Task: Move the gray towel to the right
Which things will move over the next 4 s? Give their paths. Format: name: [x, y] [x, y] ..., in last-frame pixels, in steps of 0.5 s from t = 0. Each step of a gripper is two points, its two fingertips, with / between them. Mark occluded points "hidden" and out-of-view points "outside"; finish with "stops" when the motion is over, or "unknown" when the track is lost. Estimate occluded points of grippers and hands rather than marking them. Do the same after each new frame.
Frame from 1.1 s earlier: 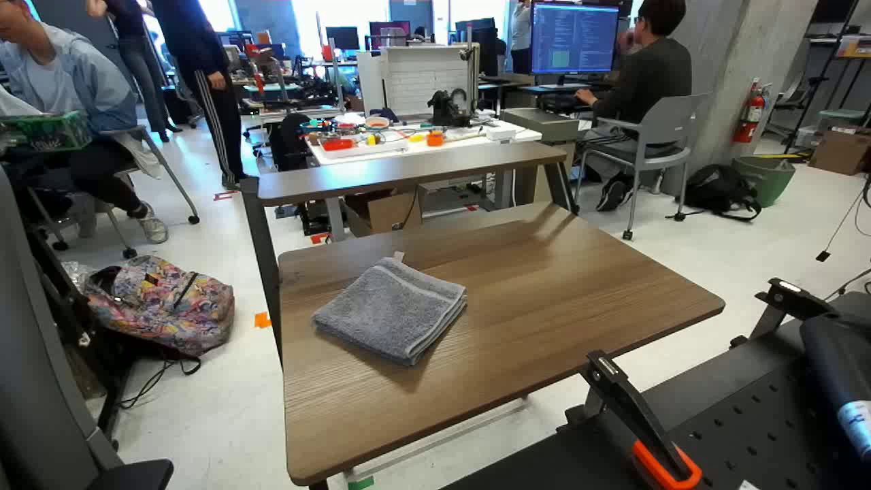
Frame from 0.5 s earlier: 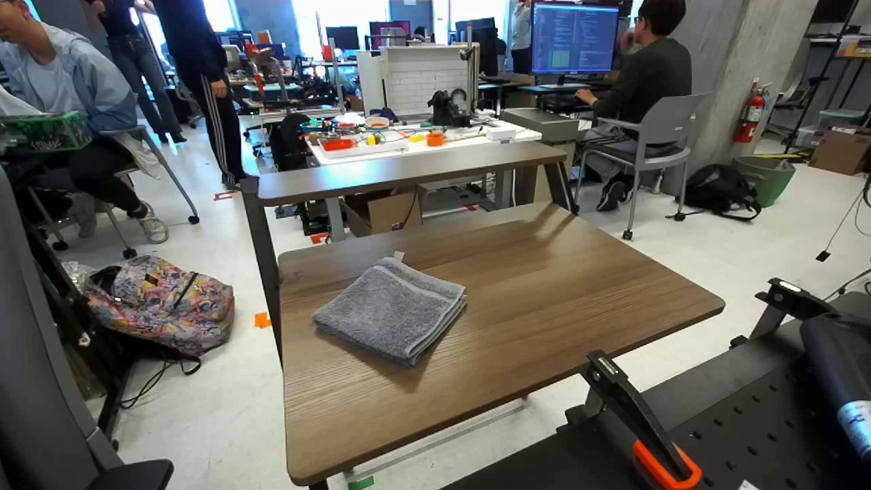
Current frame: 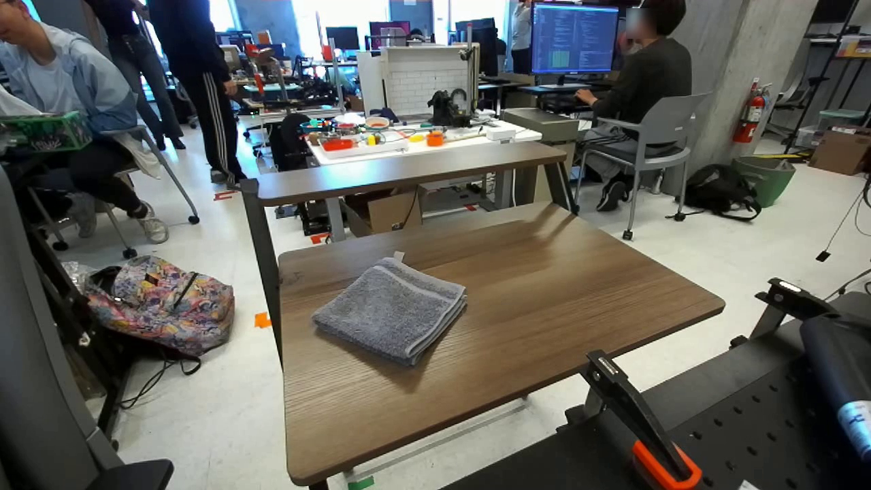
gray folded towel: [391, 310] [391, 310] [391, 310] [391, 310] [393, 310] [396, 309] [432, 295] [477, 277] [522, 260]
black robot gripper: outside outside [368, 243]/[448, 229] [335, 284]/[406, 269] [341, 296]/[408, 282] [347, 308]/[411, 294] [386, 293]/[446, 285] [434, 272]/[490, 270] [481, 251]/[533, 255]

